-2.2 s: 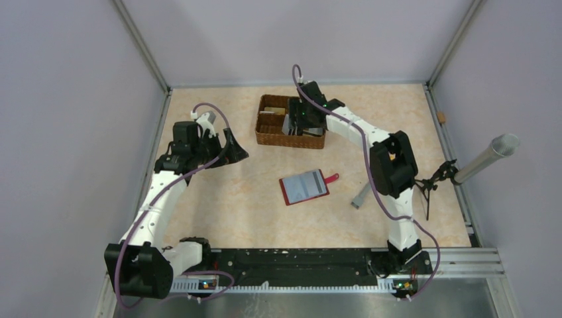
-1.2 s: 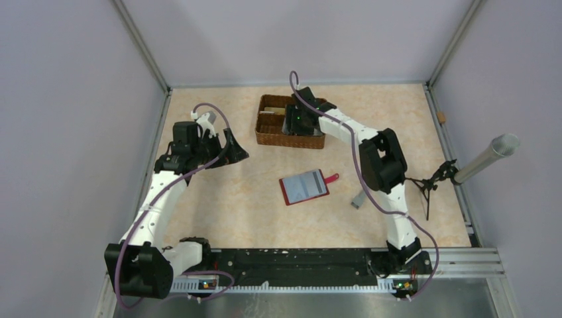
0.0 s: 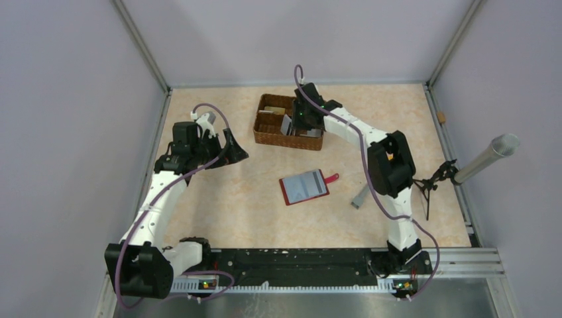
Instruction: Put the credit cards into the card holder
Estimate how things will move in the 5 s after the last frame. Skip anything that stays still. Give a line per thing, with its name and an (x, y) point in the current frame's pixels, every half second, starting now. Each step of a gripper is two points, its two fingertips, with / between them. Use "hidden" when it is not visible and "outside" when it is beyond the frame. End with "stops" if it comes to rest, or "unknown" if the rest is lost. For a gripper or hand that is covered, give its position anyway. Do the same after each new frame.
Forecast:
robot's left gripper: (227, 160)/(246, 155) (227, 160)/(246, 155) (227, 160)/(247, 155) (232, 149)/(249, 139) (238, 130)/(255, 120) (248, 123)/(264, 117) (248, 124)/(265, 118) (247, 130)/(264, 124) stops
robot's right gripper: (291, 127)/(295, 128) (294, 125)/(298, 125) (291, 131)/(303, 131) (287, 126)/(303, 120) (289, 127)/(304, 118) (293, 123)/(303, 116) (292, 119)/(296, 117) (291, 120)/(292, 119) (292, 118)/(293, 118) (297, 118)/(300, 116) (296, 118)/(305, 114)

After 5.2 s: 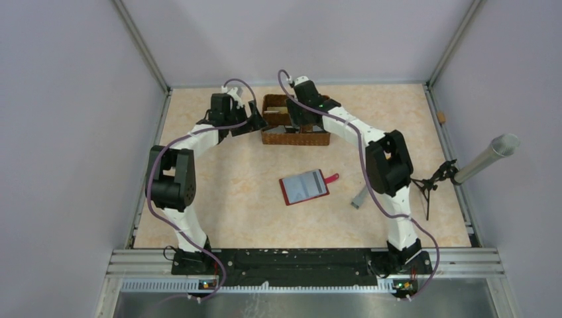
brown wicker basket: (296, 119) (299, 124) (302, 129) (311, 139) (316, 144) stops
gold credit card: (278, 110) hidden hidden (304, 124) (309, 128) (312, 131) (312, 131) (312, 131) (312, 131) (311, 129) (312, 139)
grey credit card: (276, 130) (279, 132) (281, 135) (288, 141) (293, 145) stops
robot's left gripper: (250, 129)/(267, 125) (254, 131)/(266, 128) (264, 128)/(265, 128) (274, 132)/(274, 132) (282, 136)/(282, 136) (282, 137)/(282, 137) (282, 137)/(282, 137) (282, 137)/(282, 137) (282, 137)/(282, 137) (279, 137)/(284, 137) (263, 127)/(282, 129)
robot's right gripper: (294, 121)/(308, 117) (289, 125)/(304, 119) (286, 126)/(300, 118) (290, 123)/(304, 114) (292, 133)/(304, 125) (289, 135)/(298, 129) (291, 134)/(298, 129) (292, 129)/(296, 126) (295, 126)/(296, 125) (306, 118)/(306, 118) (332, 106)/(332, 106)

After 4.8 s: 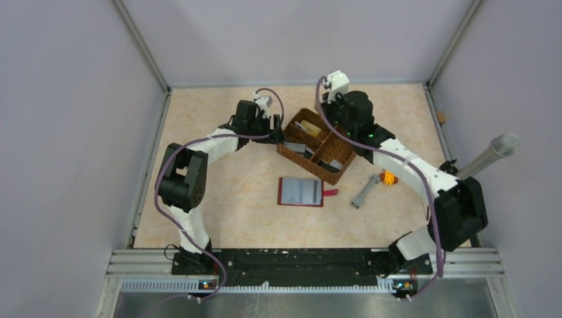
gold credit card: (311, 128) (313, 151) (306, 193) (306, 208) (304, 209) (304, 204) (309, 199) (311, 194) (308, 189) stops
robot's left gripper: (270, 137)/(285, 138) (263, 129)/(281, 133) (287, 191)/(295, 199) (299, 207)/(300, 208) (300, 206)/(300, 206) (299, 200)/(299, 200) (274, 196)/(289, 195) (271, 196)/(284, 194) (273, 193)/(284, 192) (276, 191)/(284, 190) (277, 189)/(284, 189)
robot's right gripper: (321, 104)/(321, 104) (324, 134)/(324, 134) (309, 187)/(309, 187) (305, 195)/(305, 195) (303, 196)/(307, 190) (302, 201)/(303, 201) (311, 193)/(311, 193) (313, 190)/(313, 190) stops

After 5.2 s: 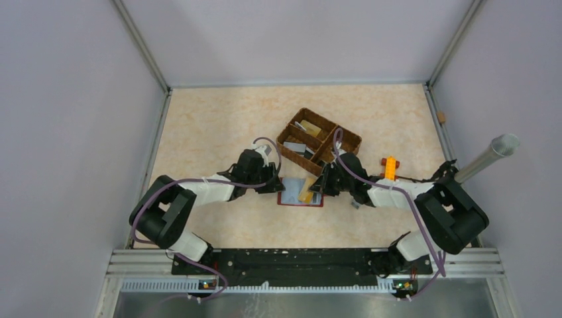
red card holder: (301, 191) (300, 193) (298, 196) (298, 197) (298, 199) (298, 199) (298, 199) (298, 199) (299, 201) (297, 203) (296, 211)
gold credit card: (307, 191) (306, 192) (303, 194) (299, 197) (298, 199) (298, 199) (297, 198) (297, 198) (298, 200) (297, 202) (295, 210)
robot's left gripper: (278, 189)/(284, 188) (278, 188)/(284, 188) (280, 188)/(282, 187) (281, 189)/(281, 189) (281, 189)/(281, 189) (281, 190)/(281, 190) (281, 190)/(281, 190) (281, 191)/(281, 191) (281, 192)/(281, 192) (280, 195)/(280, 195) (279, 203)/(279, 203)
robot's right gripper: (310, 188)/(310, 188) (311, 188)/(311, 188) (306, 190)/(306, 190) (301, 196)/(302, 196) (300, 195)/(300, 195) (302, 197)/(302, 197) (300, 196)/(300, 196) (302, 198)/(302, 198) (302, 199)/(302, 199) (299, 200)/(299, 200) (299, 209)/(299, 210)

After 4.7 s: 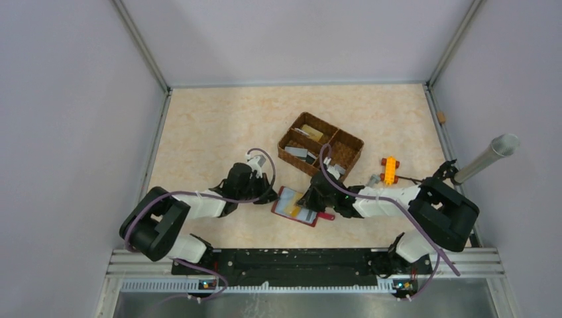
red card holder: (296, 206) (296, 214) (297, 218) (297, 219) (298, 218) (299, 218) (299, 218) (296, 216) stops
gold credit card: (295, 206) (295, 213) (297, 218) (295, 218) (294, 217) (294, 217) (293, 216) (290, 214) (288, 212) (288, 212) hidden
robot's left gripper: (279, 197)/(279, 197) (279, 205)/(279, 205) (279, 208)/(279, 208) (280, 208)/(280, 208) (280, 208)/(280, 208) (279, 210)/(279, 210) (279, 210)/(279, 210) (276, 210)/(276, 210) stops
robot's right gripper: (299, 204)/(299, 204) (299, 213)/(299, 213) (303, 219)/(303, 219) (300, 218)/(300, 218) (296, 212)/(298, 213) (297, 214)/(306, 216) (295, 215)/(301, 216) (290, 212)/(296, 213) (289, 210)/(293, 210) (286, 212)/(302, 211) (279, 217)/(297, 213)

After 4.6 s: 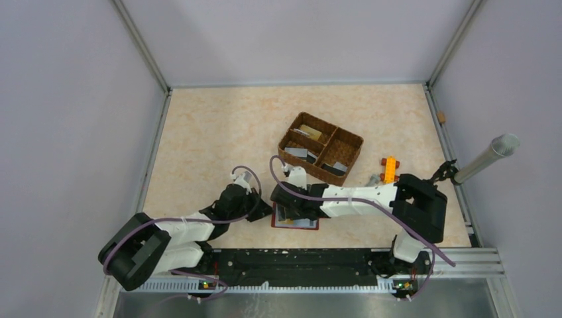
gold credit card: (288, 212) hidden hidden hidden hidden hidden hidden hidden hidden (300, 204) (300, 204)
robot's left gripper: (274, 210)/(274, 210) (274, 211)/(274, 211) (274, 211)/(274, 211) (273, 211)/(273, 211) (273, 211)/(273, 211) (273, 211)/(273, 211) (273, 211)/(273, 211) (272, 211)/(272, 211) (268, 210)/(275, 207) (257, 189)/(274, 182) (270, 166)/(285, 159)
robot's right gripper: (282, 213)/(299, 210) (279, 217)/(297, 213) (277, 218)/(295, 213) (286, 216)/(305, 212) (292, 213)/(311, 209) (297, 207)/(316, 203) (301, 204)/(321, 200) (306, 202)/(326, 199) (309, 178)/(332, 177) (301, 140)/(321, 135) (297, 134)/(313, 126)

